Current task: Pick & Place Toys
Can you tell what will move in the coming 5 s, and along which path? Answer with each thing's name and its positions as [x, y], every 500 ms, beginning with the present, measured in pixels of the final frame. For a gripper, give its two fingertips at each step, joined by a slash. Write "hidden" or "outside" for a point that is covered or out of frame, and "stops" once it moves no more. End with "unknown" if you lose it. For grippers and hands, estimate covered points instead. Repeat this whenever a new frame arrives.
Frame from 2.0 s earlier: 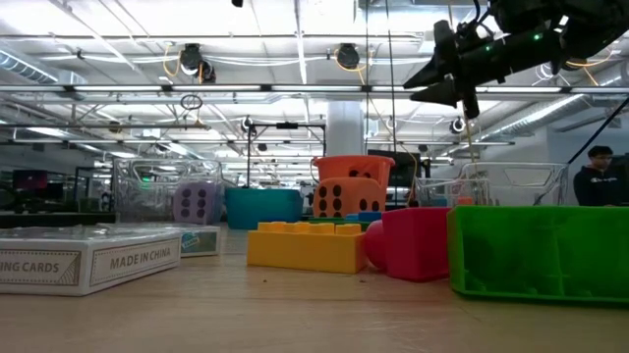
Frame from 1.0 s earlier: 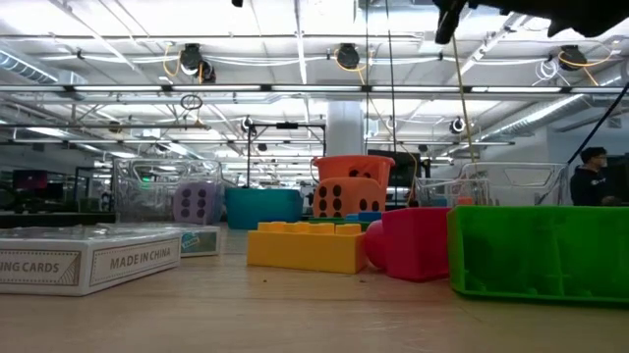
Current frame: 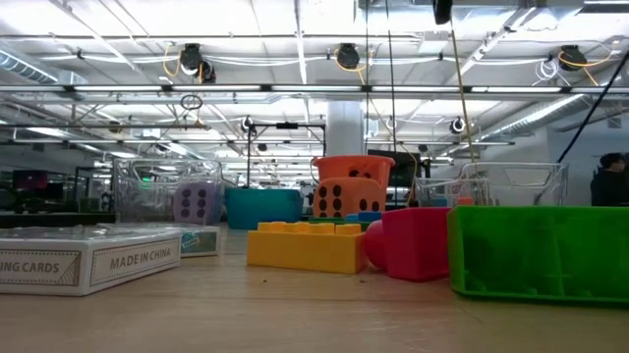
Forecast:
robot's left gripper: outside outside outside outside outside [162, 25]/outside [171, 89]/[133, 60] [201, 161]/[159, 155] [195, 199]/[154, 199] [215, 203]/[176, 206] [225, 214]/[192, 220]
robot's right gripper: outside [370, 24]/[370, 32] [373, 14]/[372, 24] outside/[377, 28] [391, 5]/[380, 38] [390, 3]/[377, 35] [395, 10]/[383, 43] [454, 41]/[442, 69] [468, 56]/[460, 89] [463, 71]/[456, 103] [460, 74]/[454, 105]

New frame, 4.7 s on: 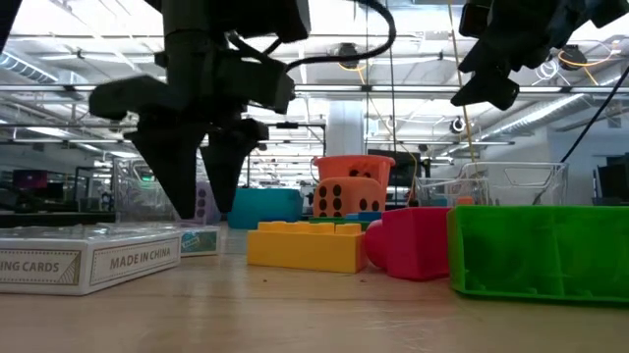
teal and white playing card box: [163, 238] [164, 238] [166, 238] [166, 238] [183, 237] [220, 233] stops
robot's left gripper: [222, 211]/[187, 217] [230, 198]/[200, 201] [221, 191]/[177, 187] [207, 213]/[162, 213] [213, 223]/[192, 225] [237, 204]/[230, 203] [250, 148]/[234, 144] [273, 138]/[260, 132] [282, 136]/[246, 131] [278, 160]/[232, 155] [262, 203]/[198, 207]

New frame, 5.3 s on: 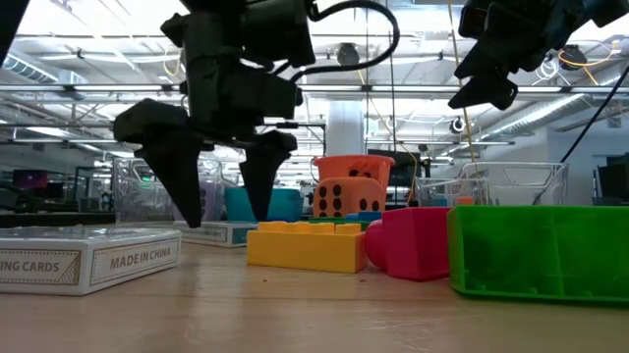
teal and white playing card box: [220, 233] [219, 233] [220, 233] [220, 233] [220, 232] [245, 167] [270, 102] [303, 79] [330, 75] [338, 72] [339, 80]
robot's left gripper: [260, 220]/[197, 226] [266, 229]/[207, 239] [269, 227]/[216, 239] [264, 229]/[215, 238] [263, 228]/[226, 235] [280, 154]/[269, 152] [280, 86]/[285, 79] [317, 76]/[324, 70] [347, 70]/[354, 63] [349, 68]/[357, 59] [347, 50]/[357, 36]
robot's right gripper: [456, 78]/[452, 107] [456, 79]/[452, 107] [454, 81]/[451, 108] [454, 81]/[451, 108] [454, 81]/[451, 108] [449, 74]/[447, 103] [399, 9]/[404, 52] [361, 38]/[369, 76] [352, 55]/[362, 92] [354, 60]/[359, 82] [356, 70]/[359, 80]

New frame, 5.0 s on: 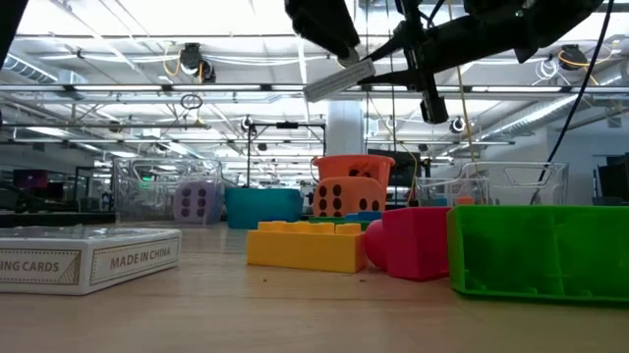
teal and white playing card box: [339, 80] [337, 44] hidden hidden hidden hidden hidden hidden hidden hidden [374, 0]
robot's left gripper: [347, 50]/[357, 36] outside outside outside outside outside outside outside outside outside outside
robot's right gripper: [356, 70]/[359, 80] [354, 40]/[355, 51] outside outside outside outside outside outside outside outside outside

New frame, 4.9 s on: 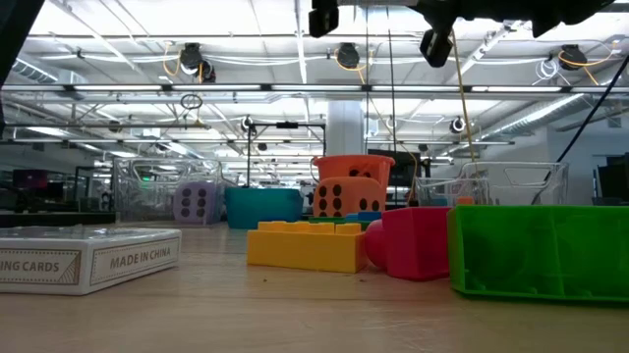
teal and white playing card box: [374, 0] [374, 0] [374, 0] [354, 14] [308, 54] [282, 107] [277, 148] [279, 165] [280, 171] [277, 176] [277, 178]
robot's left gripper: outside outside outside outside [303, 51]/[304, 44] [283, 102]/[282, 98] [285, 145]/[285, 143] [284, 155]/[284, 153] [287, 162]/[287, 160] [284, 166]/[283, 164] [283, 160]/[283, 159]
robot's right gripper: outside outside outside/[391, 2] outside outside/[391, 12] [386, 21]/[386, 43] [387, 48]/[391, 67] [391, 57]/[394, 75] [393, 64]/[397, 81] [394, 68]/[398, 85] [394, 71]/[400, 88]

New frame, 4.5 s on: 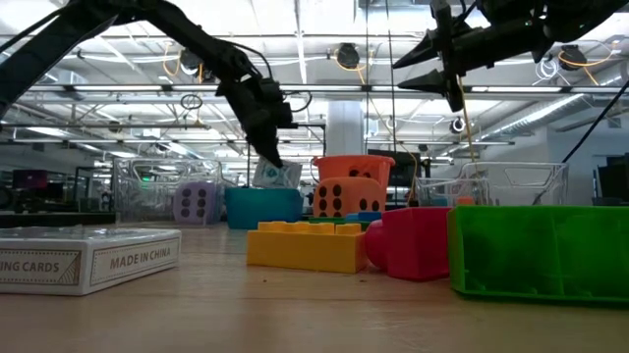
robot's left gripper: [284, 166]/[283, 164] [283, 160]/[283, 159] [283, 163]/[283, 163] [284, 172]/[284, 172] [283, 184]/[283, 183] [284, 191]/[283, 191] [283, 199]/[282, 199] [283, 199]/[282, 199] [281, 202]/[280, 201] [283, 193]/[283, 193] [289, 157]/[290, 155]
robot's right gripper: [394, 68]/[398, 85] [394, 71]/[400, 88] [395, 76]/[401, 92] [396, 78]/[401, 94] [396, 81]/[402, 97] stops

